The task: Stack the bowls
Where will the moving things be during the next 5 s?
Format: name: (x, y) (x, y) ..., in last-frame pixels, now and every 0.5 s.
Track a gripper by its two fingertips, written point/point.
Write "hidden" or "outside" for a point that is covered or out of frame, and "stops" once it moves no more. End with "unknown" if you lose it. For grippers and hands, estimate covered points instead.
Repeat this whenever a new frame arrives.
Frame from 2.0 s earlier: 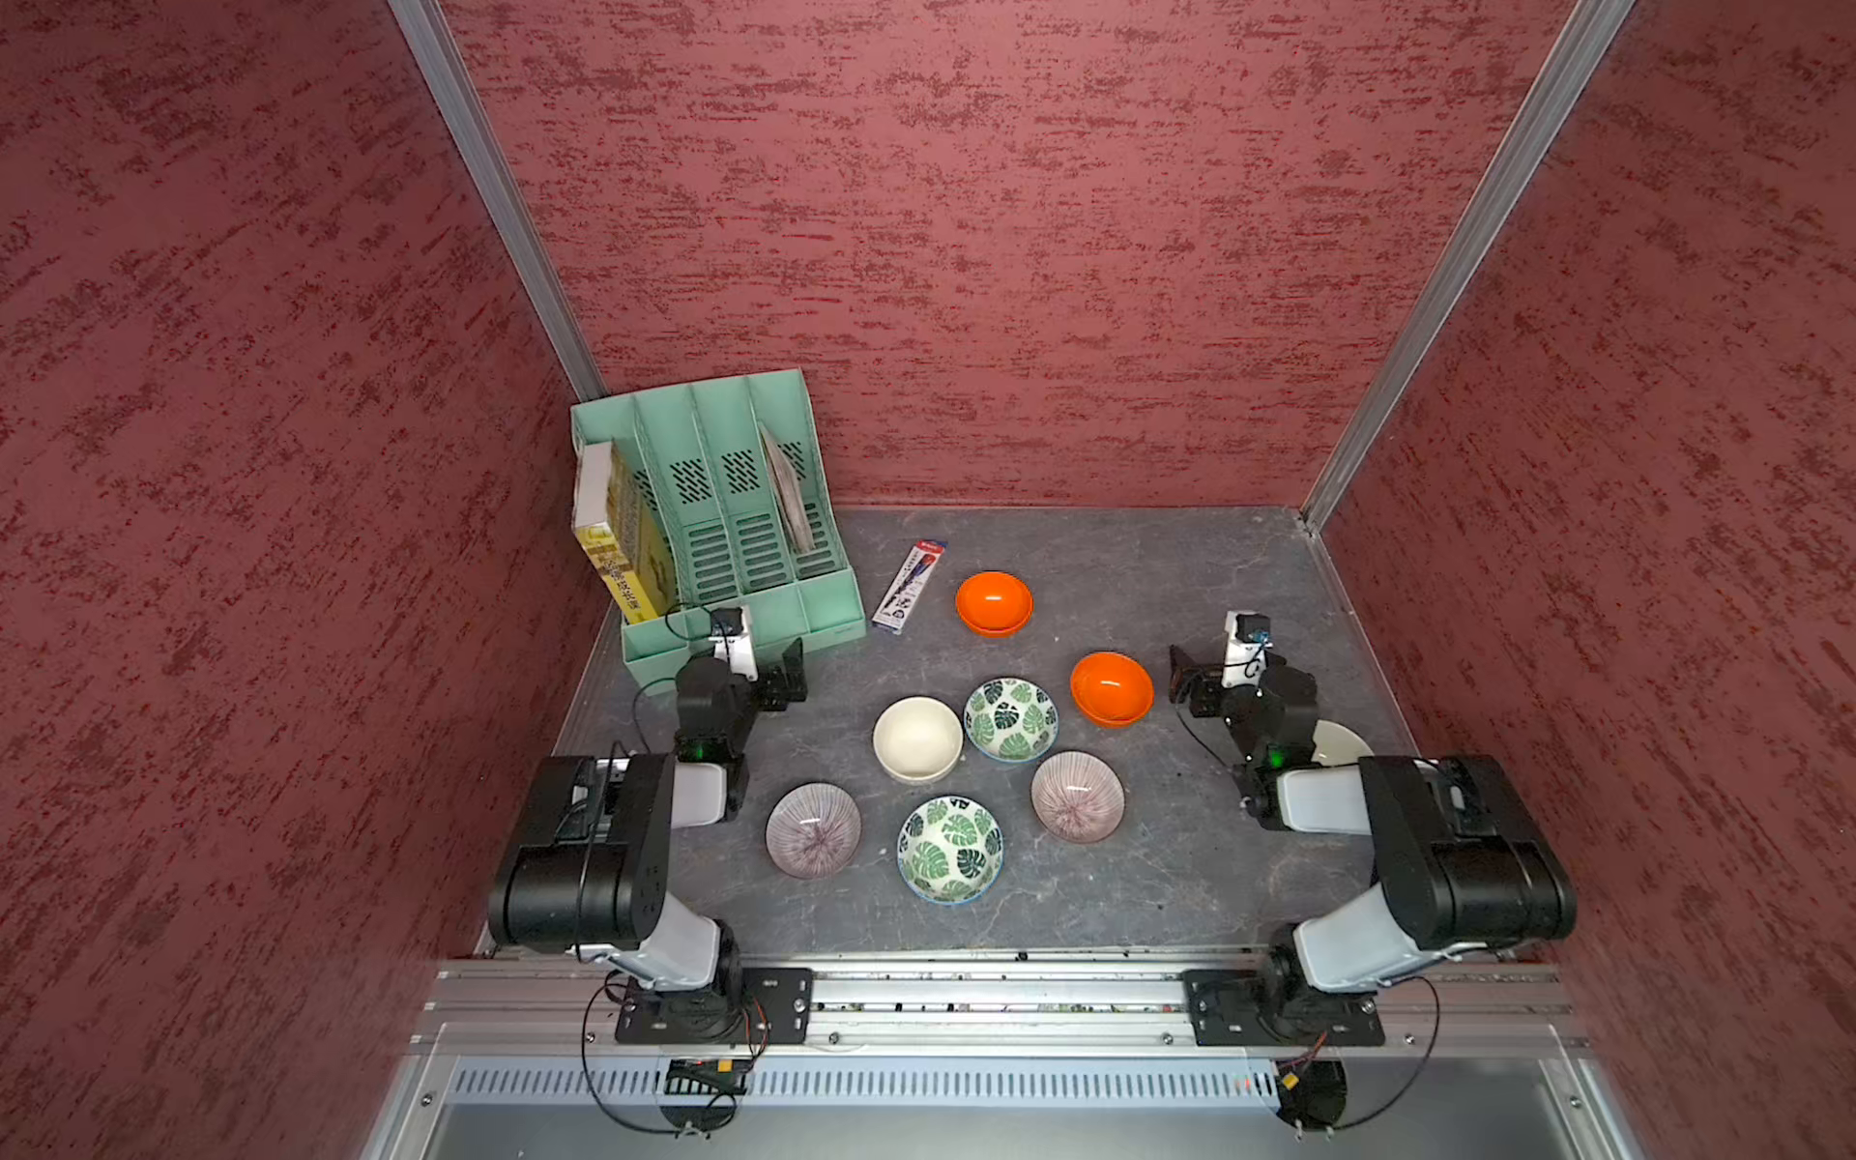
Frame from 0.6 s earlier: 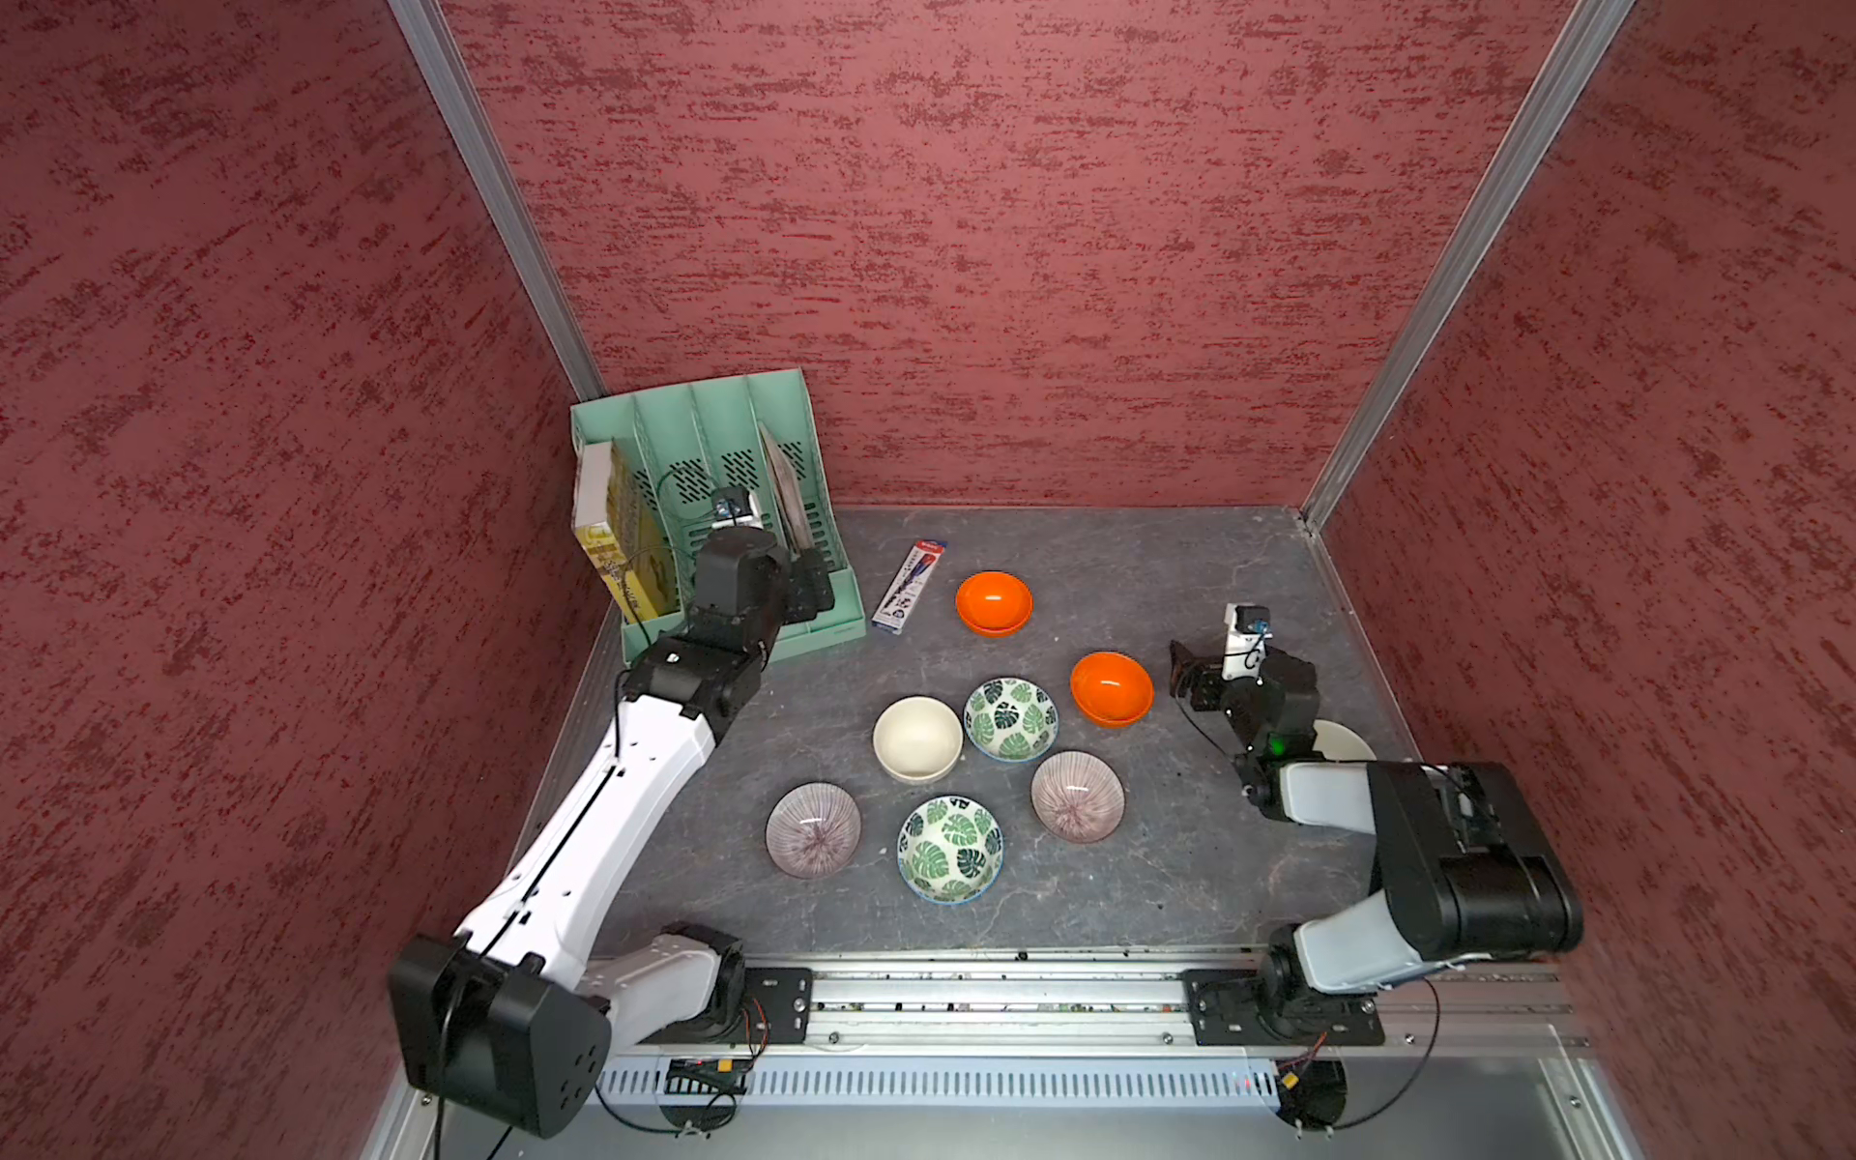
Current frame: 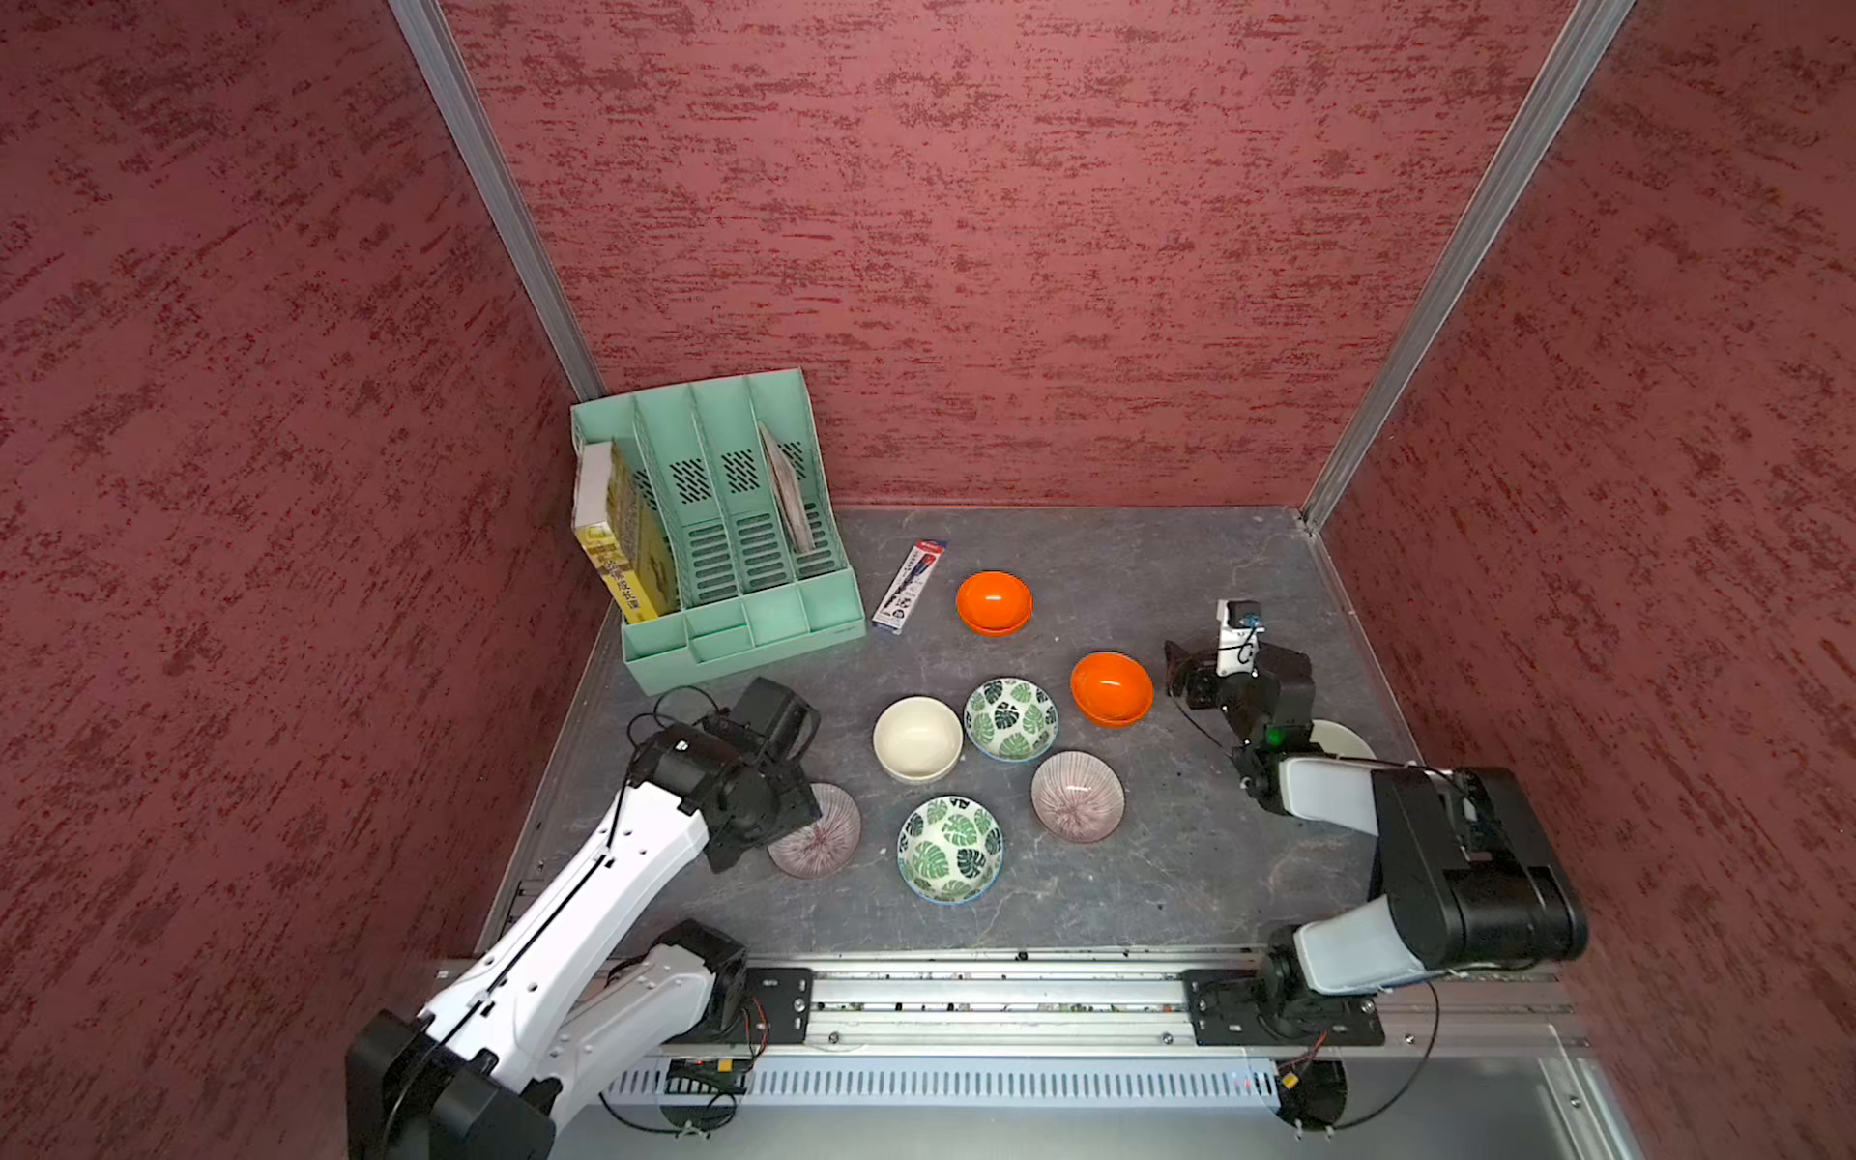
pink patterned bowl: (812, 829) (815, 829) (824, 809) (832, 751) (838, 705) stops
pink patterned bowl: (1076, 795) (1076, 795) (1076, 795) (1076, 795) (1076, 795) (1076, 795) (1076, 795) (1076, 795) (1072, 792) (1061, 786) (1023, 716)
robot's left gripper: (744, 843)/(802, 812) (766, 872)/(797, 852) (785, 844)/(789, 841) (792, 759)/(795, 756) (798, 741)/(819, 723) (772, 662)/(843, 634) (759, 604)/(834, 587) (780, 603)/(857, 595) (784, 608)/(859, 600) (780, 614)/(855, 606) (745, 630)/(818, 606)
robot's right gripper: (1168, 643)/(1235, 640) (1168, 644)/(1234, 641) (1170, 641)/(1236, 637) (1170, 641)/(1236, 637) (1156, 637)/(1223, 629) (1116, 607)/(1181, 596) (1102, 775)/(1162, 770) (1093, 792)/(1134, 791) (1106, 785)/(1113, 784) (1101, 775)/(1105, 774) (1064, 701)/(1068, 701)

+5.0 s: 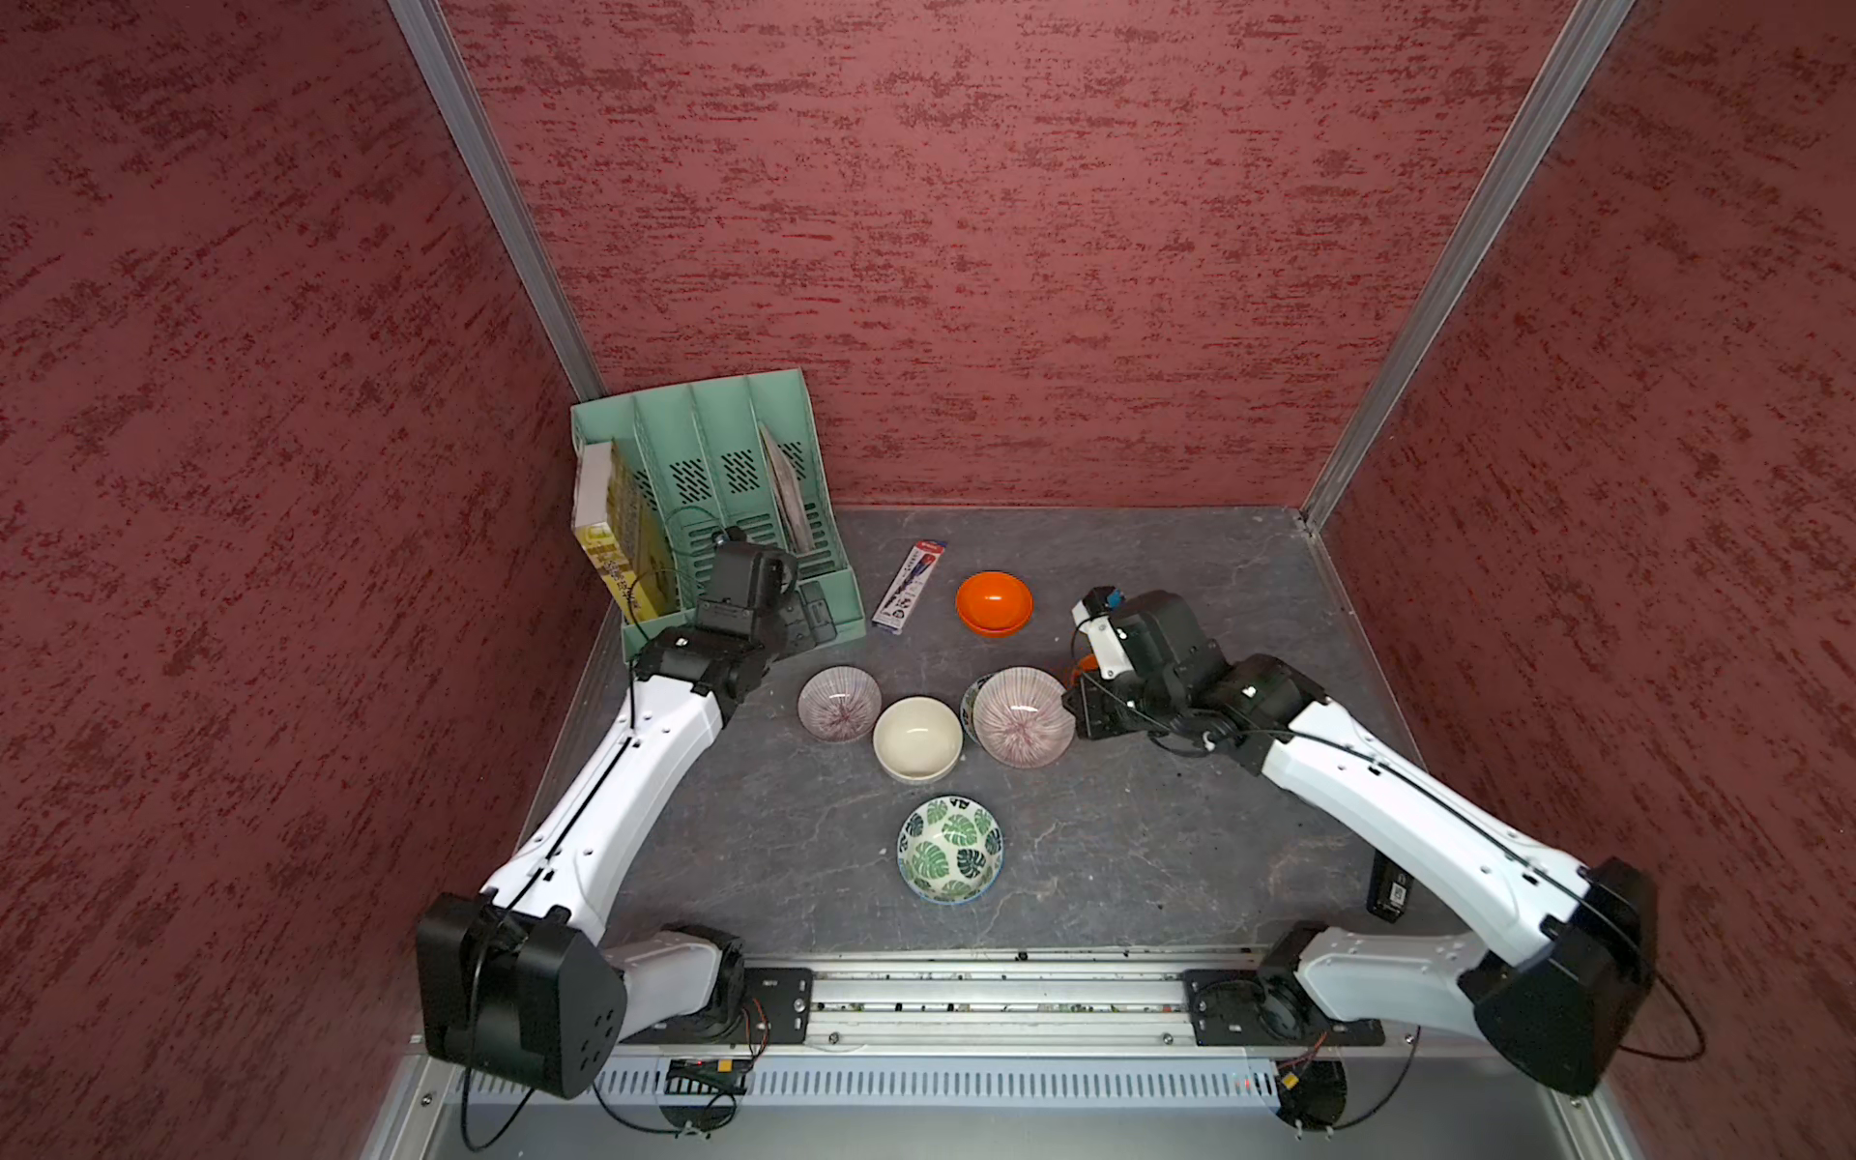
pink patterned bowl: (1024, 716) (870, 690) (846, 688) (835, 690) stops
robot's left gripper: (745, 630)/(818, 606) (706, 645)/(773, 604) (705, 650)/(772, 608) (706, 650)/(773, 609) (706, 652)/(773, 610) (706, 655)/(773, 614) (724, 655)/(795, 621) stops
robot's right gripper: (1064, 701)/(1068, 701) (908, 665)/(910, 664) (880, 661)/(882, 660) (869, 668)/(872, 667) (873, 678)/(875, 678) (861, 676)/(887, 667) (920, 682)/(950, 667) (926, 702)/(951, 683) (932, 706)/(941, 699) (947, 701)/(950, 698) (963, 686)/(967, 684)

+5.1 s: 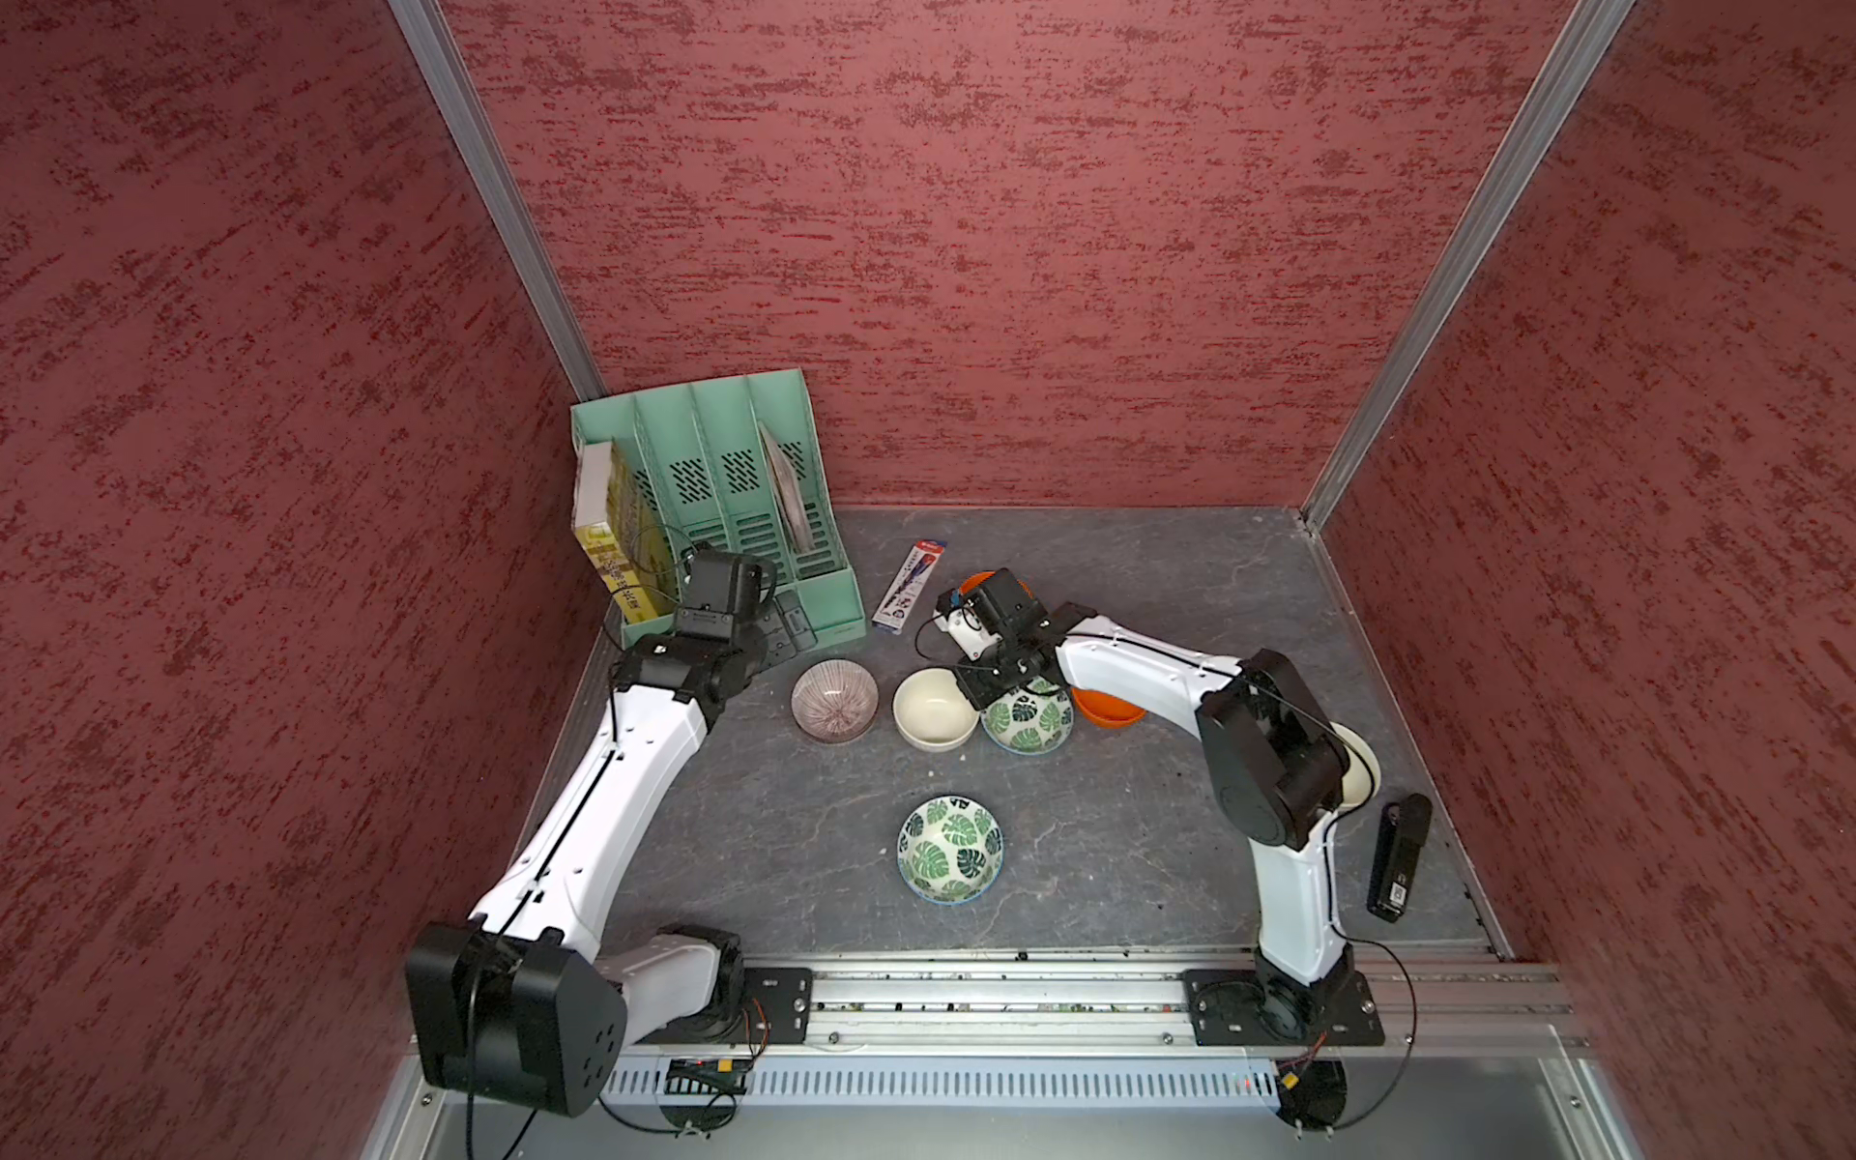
cream bowl: (1328, 763) (1328, 763) (1328, 763) (1328, 763) (1328, 763) (1326, 764) (1304, 749) (1256, 708) hidden (949, 678) (942, 691)
robot's left gripper: (724, 652)/(796, 619) (724, 652)/(796, 619) (733, 648)/(805, 618) (793, 620)/(865, 600) (841, 638)/(912, 626) (842, 636)/(914, 625) (840, 632)/(912, 621) (810, 626)/(883, 610) (734, 626)/(805, 595) stops
robot's right gripper: (965, 683)/(969, 681) (963, 680)/(974, 673) (996, 641)/(1033, 628) (1221, 678)/(1272, 693) (1272, 720)/(1318, 742) (1260, 727)/(1291, 740) (1268, 739)/(1275, 742) (1164, 658)/(1171, 658) (974, 684)/(980, 681) (915, 678)/(921, 674) (910, 703)/(915, 699)

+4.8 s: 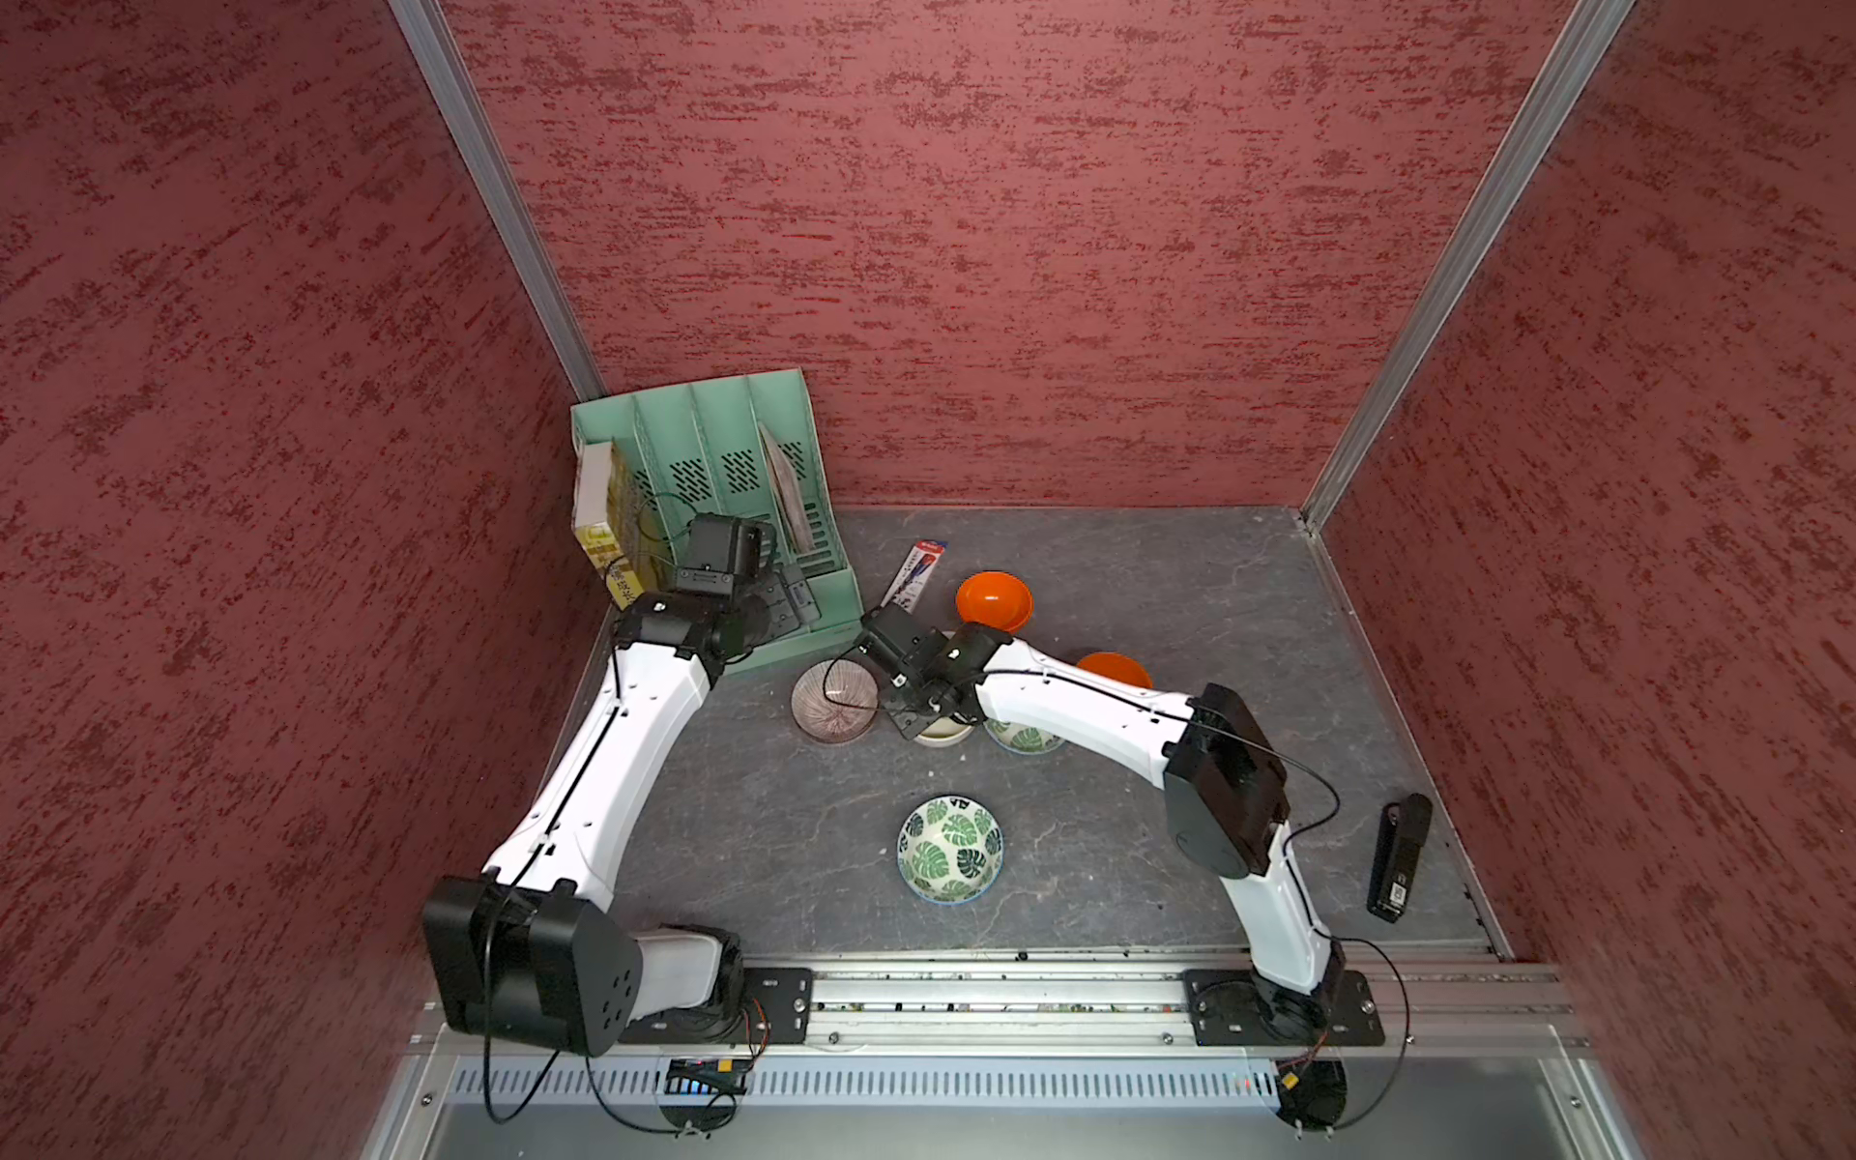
robot's left gripper: (730, 629)/(802, 597) (729, 632)/(801, 600) (729, 633)/(801, 601) (731, 633)/(802, 602) (794, 647)/(864, 631) (860, 686)/(913, 680) (854, 689)/(904, 685) (854, 690)/(901, 686) (859, 692)/(902, 689) (858, 689)/(901, 686) (840, 661)/(911, 654)
robot's right gripper: (913, 698)/(918, 694) (906, 713)/(911, 709) (904, 719)/(910, 714) (895, 724)/(919, 706) (946, 674)/(980, 657) (976, 662)/(1005, 655) (970, 662)/(998, 656) (971, 669)/(999, 662) (966, 672)/(987, 667) (967, 684)/(980, 681) (988, 666)/(1018, 659)

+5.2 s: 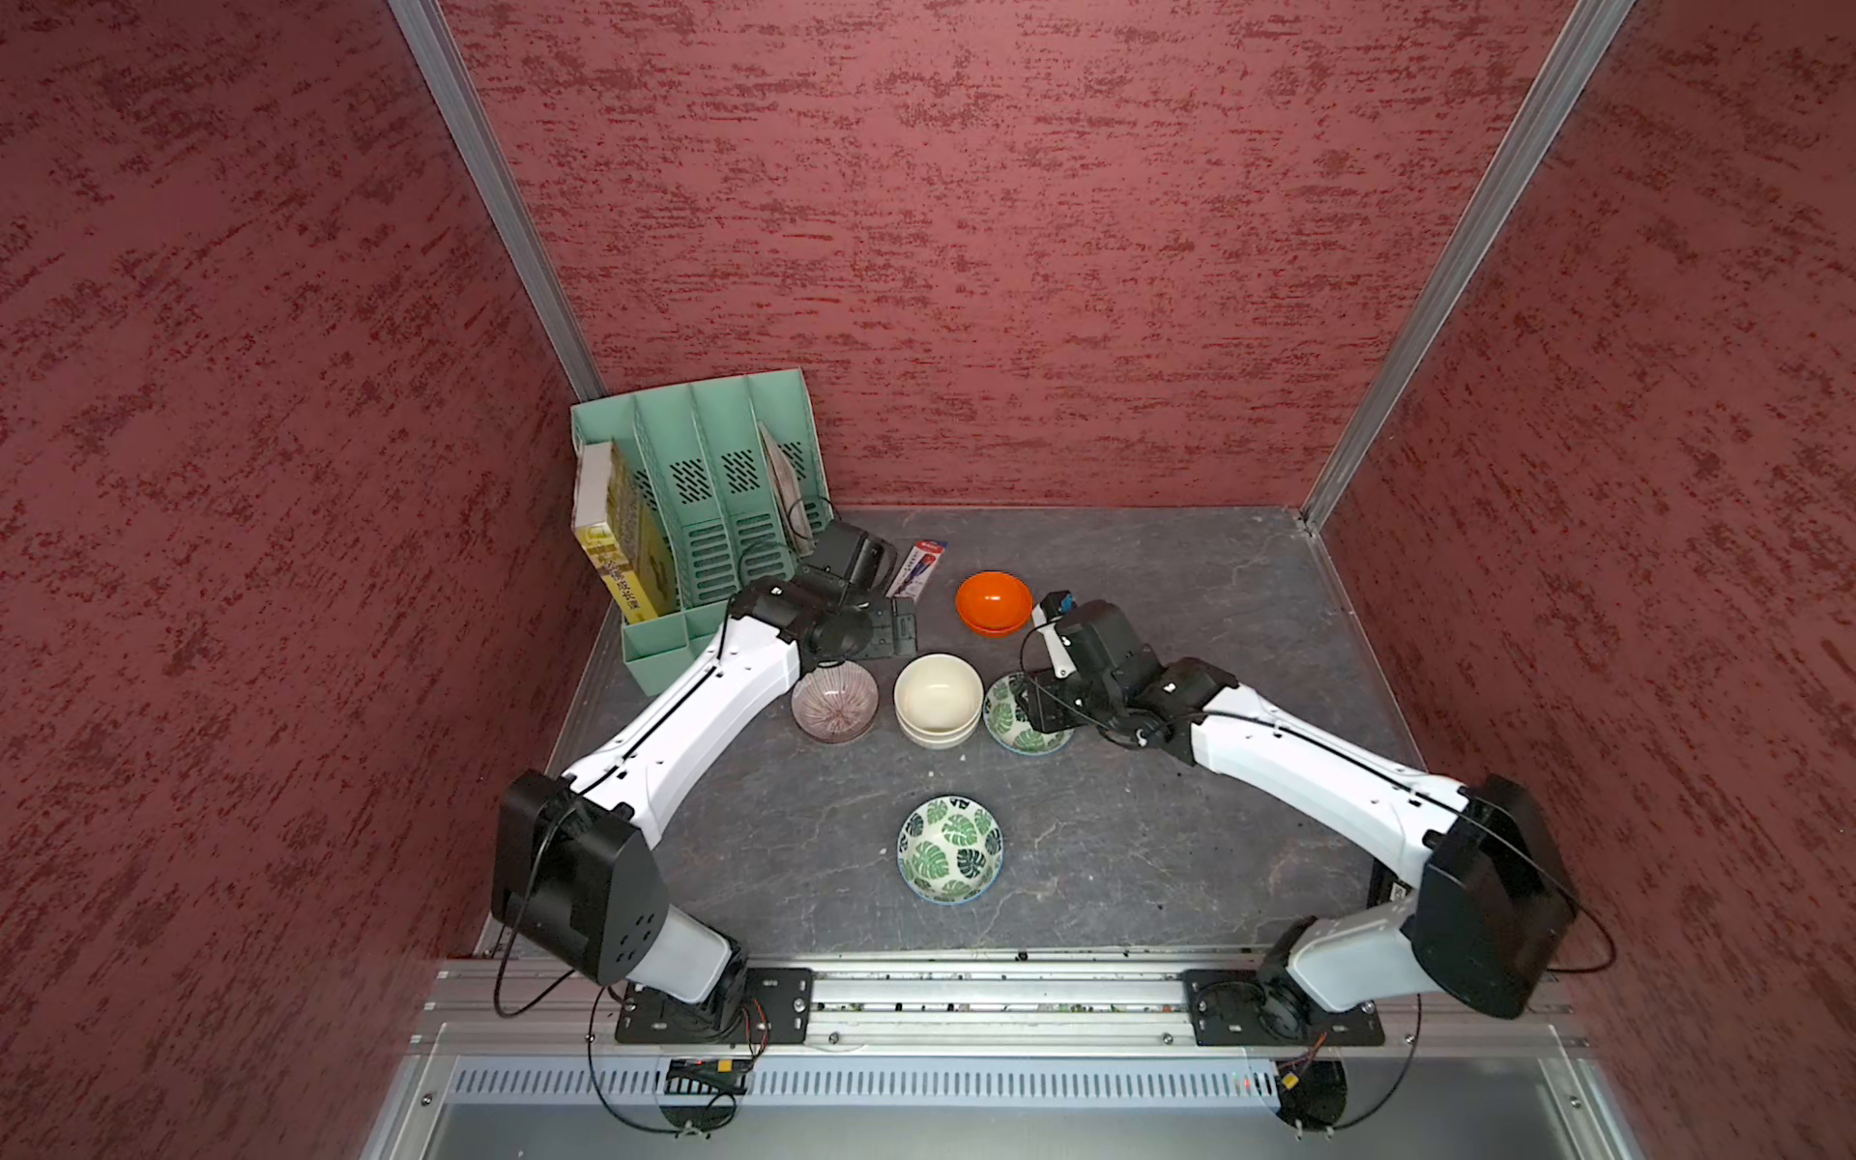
orange bowl: hidden hidden (1111, 687) (1125, 682) (1146, 702) stops
robot's right gripper: (1018, 695)/(1048, 689) (1089, 701)/(1118, 703) (1137, 691)/(1166, 699) (1162, 690)/(1168, 692) (1182, 711)/(1188, 713) (1185, 716)/(1190, 718) (1171, 717)/(1195, 725) (1103, 656)/(1131, 656) (1043, 680)/(1070, 673) stops

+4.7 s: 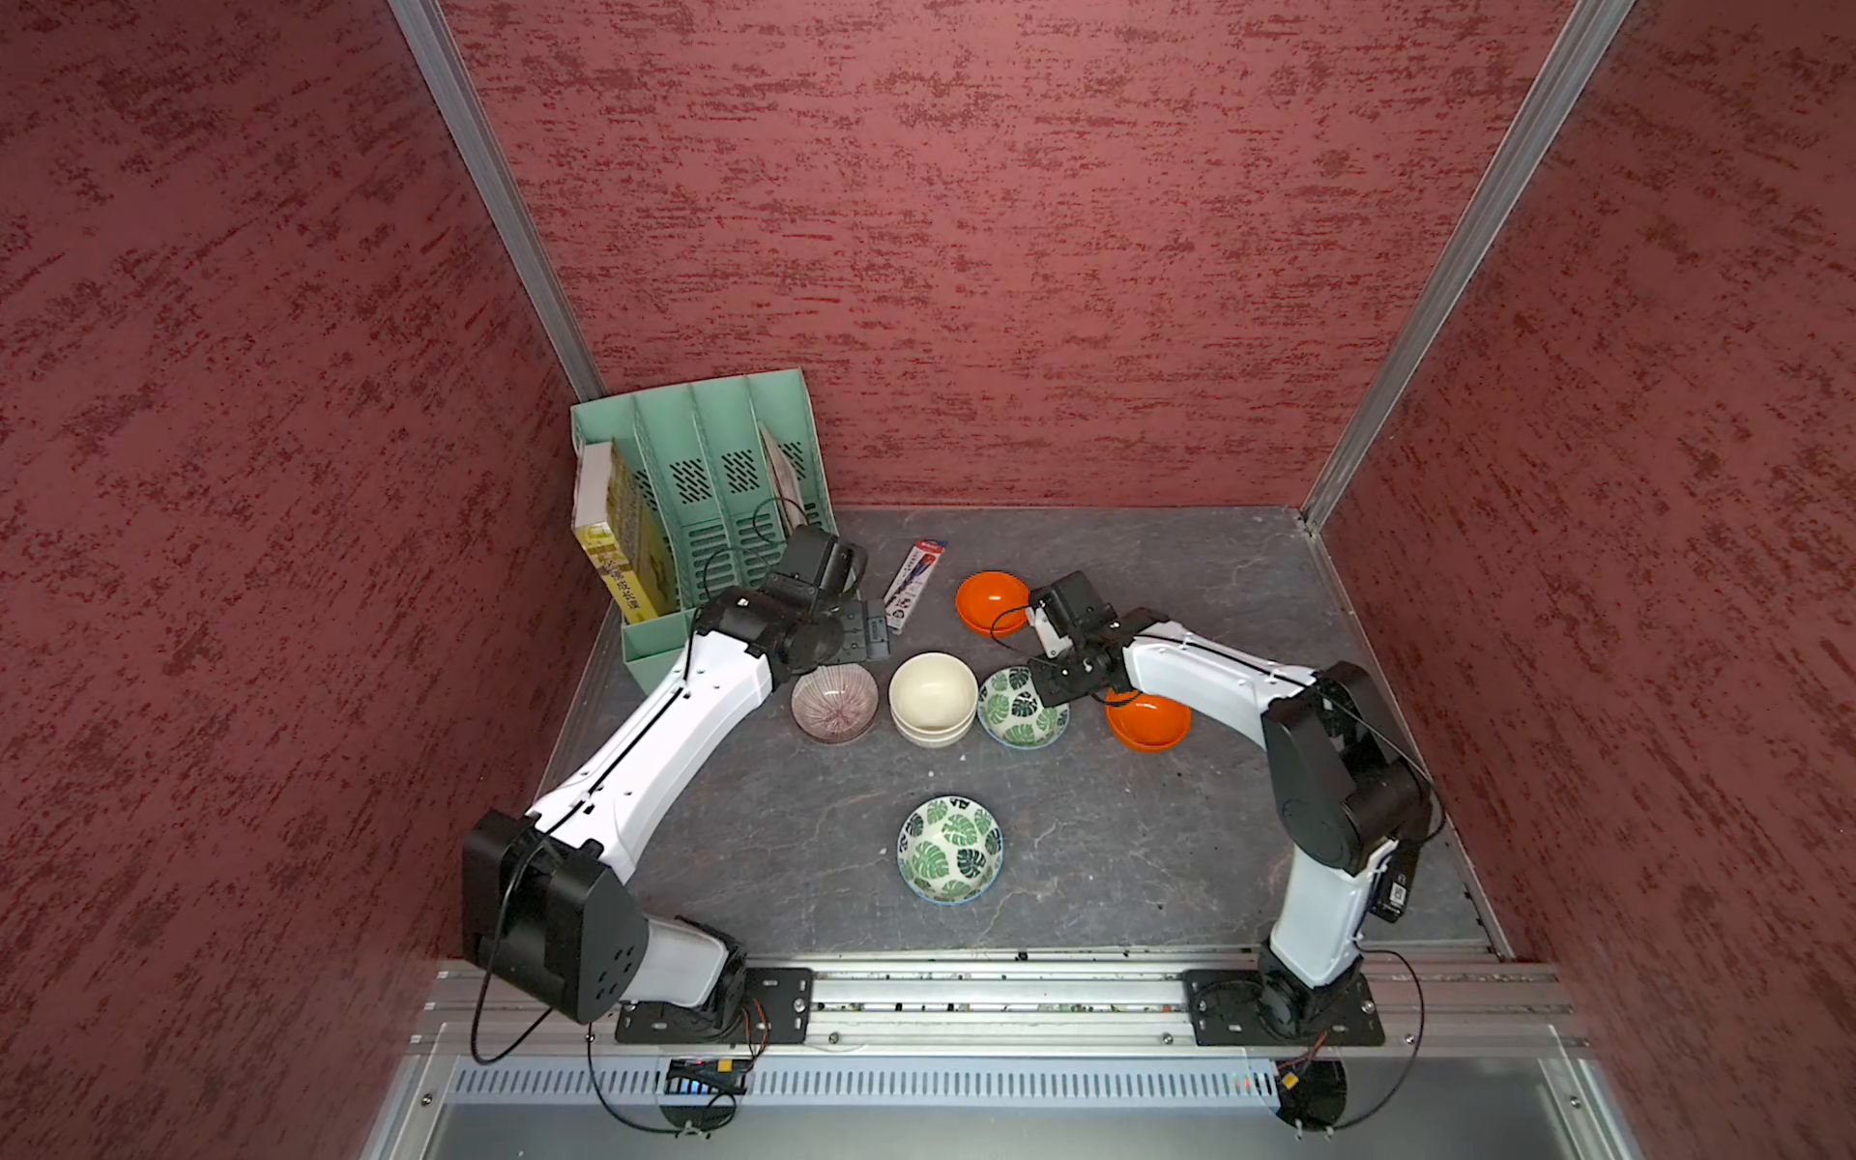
robot's right gripper: (1043, 686)/(1056, 681) (1058, 688)/(1067, 686) (1068, 693)/(1074, 690) (1067, 698)/(1074, 696) (1069, 698)/(1076, 696) (1063, 683)/(1095, 675) (1018, 610)/(1050, 608) (1014, 604)/(1046, 606) (1031, 593)/(1039, 594) (1034, 588)/(1053, 591) (1032, 596)/(1037, 597)

